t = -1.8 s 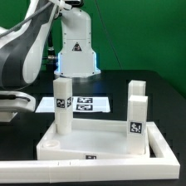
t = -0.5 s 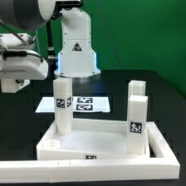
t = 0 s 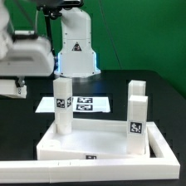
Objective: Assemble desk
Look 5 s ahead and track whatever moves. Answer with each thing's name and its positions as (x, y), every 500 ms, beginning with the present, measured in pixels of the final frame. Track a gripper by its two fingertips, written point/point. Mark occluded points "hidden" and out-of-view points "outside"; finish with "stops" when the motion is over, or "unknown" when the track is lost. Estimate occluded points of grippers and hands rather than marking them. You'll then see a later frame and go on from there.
white desk leg: (7, 88) (4, 82) (23, 90) (37, 98) (25, 88) (40, 91) (49, 100) (52, 108) (48, 112) (47, 117) (48, 120)
gripper: (4, 86)/(17, 86) outside/(6, 66) (4, 71)/(21, 72) (31, 80)/(48, 81) (7, 65)/(24, 66) (37, 76)/(53, 76) (42, 84)/(57, 84) (43, 91)/(59, 91) (41, 95)/(57, 95) (39, 101)/(54, 102) (42, 104)/(57, 105)

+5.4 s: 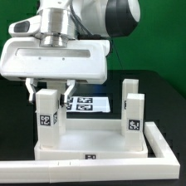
white desk leg: (47, 120) (47, 120) (47, 120) (49, 120) (49, 120) (50, 120) (53, 121) stops
white desk top with three attached legs: (92, 139) (92, 139) (92, 139) (92, 139) (92, 139) (94, 139) (97, 138) (98, 139) (99, 139) stops
gripper: (39, 103)/(59, 105) (32, 103)/(66, 105) (33, 98)/(68, 98) (43, 96)/(77, 92) (31, 102)/(64, 98) (38, 102)/(56, 100) (45, 101)/(54, 103) (56, 102)/(56, 107) (51, 103)/(70, 107) (44, 106)/(73, 105) (40, 106)/(70, 103)

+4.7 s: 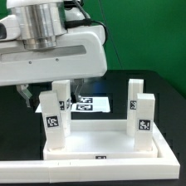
white desk leg: (52, 121) (54, 121) (56, 122) (58, 123) (59, 124) (59, 124) (58, 125) (57, 126) (57, 127) (59, 128) (59, 128)
white desk top with three attached legs: (99, 140) (99, 140) (100, 140) (100, 141) (100, 142) (100, 142) (100, 142) (101, 142) (102, 143) stops
gripper: (36, 106)/(71, 103) (45, 105)/(66, 104) (50, 104)/(63, 105) (59, 105)/(61, 109) (52, 106)/(65, 109) (45, 110)/(77, 109) (41, 111)/(72, 109) (48, 110)/(63, 110) (50, 111)/(58, 114) (59, 111)/(61, 116) (51, 110)/(75, 116)

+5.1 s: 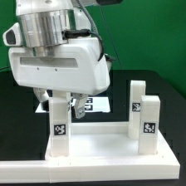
white desk leg: (59, 128) (59, 128) (60, 128) (59, 127) (59, 127) (59, 128) (59, 128) (59, 128) (58, 127) (55, 126) (54, 125)
white desk top with three attached legs: (102, 143) (102, 143) (102, 143) (102, 143) (102, 143) (102, 143) (102, 143) (102, 143) (102, 143) (100, 141) (99, 141)
gripper: (50, 111)/(76, 116) (44, 115)/(81, 114) (48, 114)/(74, 114) (54, 112)/(65, 116) (57, 112)/(58, 117) (52, 112)/(72, 119) (50, 113)/(81, 117) (42, 116)/(79, 114) (50, 115)/(66, 115) (46, 113)/(62, 115) (44, 112)/(62, 115)

